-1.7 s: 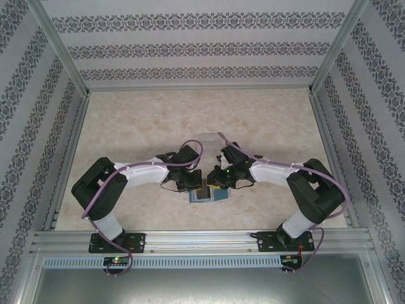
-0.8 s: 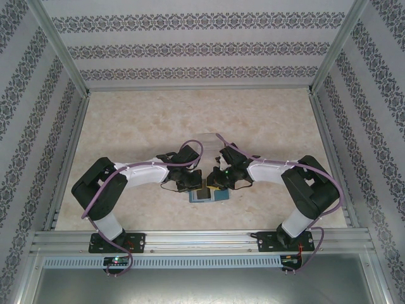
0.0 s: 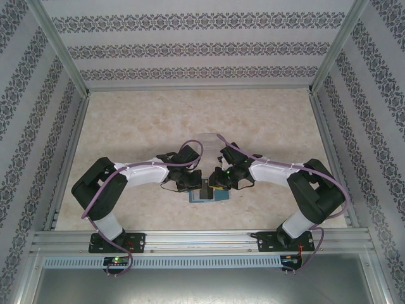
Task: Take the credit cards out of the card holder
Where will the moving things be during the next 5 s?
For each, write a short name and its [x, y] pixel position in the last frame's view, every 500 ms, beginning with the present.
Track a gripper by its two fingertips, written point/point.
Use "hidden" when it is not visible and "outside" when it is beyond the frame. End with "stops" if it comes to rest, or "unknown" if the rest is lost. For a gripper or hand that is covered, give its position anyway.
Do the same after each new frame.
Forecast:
black credit card: [206, 189] [206, 189] [207, 189] [207, 189] [209, 189] [215, 189] [216, 189] [216, 189] [216, 189] [217, 189] [217, 182]
robot's right gripper: [210, 185]/[214, 186] [212, 185]/[216, 187] [211, 186]/[215, 187] [209, 186]/[212, 187] [214, 184]/[215, 185] [218, 185]/[220, 186] [220, 186]/[222, 187] [219, 185]/[222, 185] [218, 184]/[222, 185] [219, 186]/[221, 187] [219, 178]/[220, 179]

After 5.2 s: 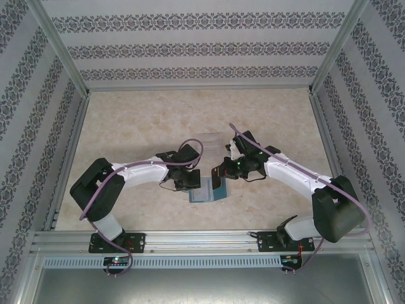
black credit card: [216, 178] [216, 162] [214, 153] [212, 151] stops
robot's left gripper: [197, 187]/[198, 187] [193, 186]/[193, 186] [185, 187]/[186, 187] [182, 186]/[182, 186] [179, 184]/[180, 184] [177, 185]/[178, 185] [177, 185]/[178, 184] [177, 184]/[177, 184] [176, 185]/[176, 185] [180, 179]/[180, 179] [188, 178]/[189, 178]
robot's right gripper: [219, 175]/[220, 175] [218, 160]/[218, 160] [214, 149]/[214, 149] [214, 142]/[214, 142] [211, 141]/[211, 141] [210, 148]/[210, 147] [208, 152]/[208, 152] [210, 152]/[210, 149] [210, 144]/[210, 140] [211, 143]/[213, 139] [209, 150]/[213, 150]

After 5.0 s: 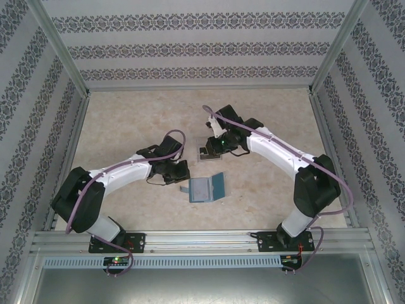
robot's left gripper: [188, 178]/[188, 178] [193, 181]/[193, 181] [188, 189]/[188, 189] [186, 192]/[186, 192] [186, 189]/[186, 189] [185, 190]/[185, 190] [185, 190]/[185, 190] [185, 190]/[185, 190] [185, 190]/[185, 190] [186, 189]/[186, 189] [192, 184]/[192, 184]
robot's right gripper: [209, 150]/[213, 149] [208, 165]/[211, 165] [204, 177]/[208, 178] [198, 186]/[202, 186] [194, 185]/[199, 186] [193, 188]/[200, 188] [196, 186]/[208, 186] [205, 184]/[218, 183] [210, 185]/[223, 183] [218, 185]/[232, 182] [220, 185]/[230, 182]

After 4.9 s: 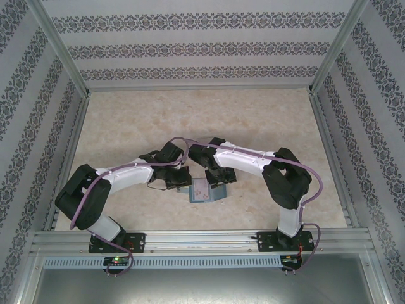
robot's left gripper: [191, 184]/[191, 184] [197, 183]/[197, 183] [199, 184]/[199, 184] [199, 185]/[199, 185] [198, 185]/[198, 185] [198, 185]/[198, 185] [198, 185]/[198, 185] [198, 185]/[198, 185] [199, 184]/[199, 184] [198, 188]/[198, 188] [198, 189]/[198, 189]
robot's right gripper: [220, 185]/[230, 182] [220, 184]/[229, 181] [220, 181]/[223, 180] [206, 186]/[211, 187] [204, 184]/[207, 185] [204, 186]/[207, 186] [204, 186]/[208, 187] [205, 186]/[211, 187] [206, 185]/[212, 186] stops

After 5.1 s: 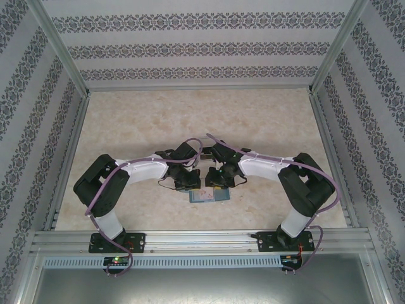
pale pink floral credit card: [206, 189] [206, 189] [206, 189] [206, 189] [208, 188] [212, 188] stops
robot's right gripper: [208, 186]/[214, 187] [208, 186]/[212, 187] [208, 185]/[211, 186] [209, 185]/[211, 185] [211, 184]/[212, 184] [215, 183]/[216, 184] [220, 184]/[221, 185] [220, 184]/[221, 185] [214, 183]/[217, 183] [214, 185]/[216, 186] [216, 186]/[217, 186]

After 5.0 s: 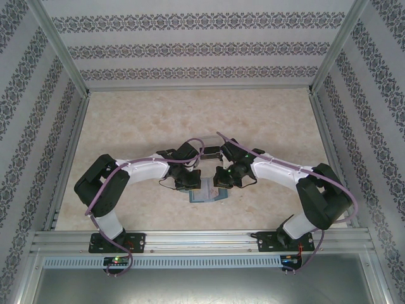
pale pink floral credit card: [213, 187] [214, 185] [214, 177] [213, 159] [212, 146] [210, 139] [210, 140] [210, 143] stops
robot's left gripper: [199, 188]/[199, 188] [197, 188]/[197, 188] [196, 185]/[196, 185] [192, 187]/[192, 187] [185, 186]/[185, 186] [182, 188]/[182, 188] stops
robot's right gripper: [216, 186]/[217, 186] [217, 183]/[217, 183] [215, 175]/[215, 175] [216, 160]/[216, 159] [216, 146]/[216, 145] [212, 137]/[212, 137] [211, 137]/[211, 137] [213, 141]/[213, 141] [213, 147]/[213, 147] [213, 145]/[213, 143] [213, 140]/[213, 137]

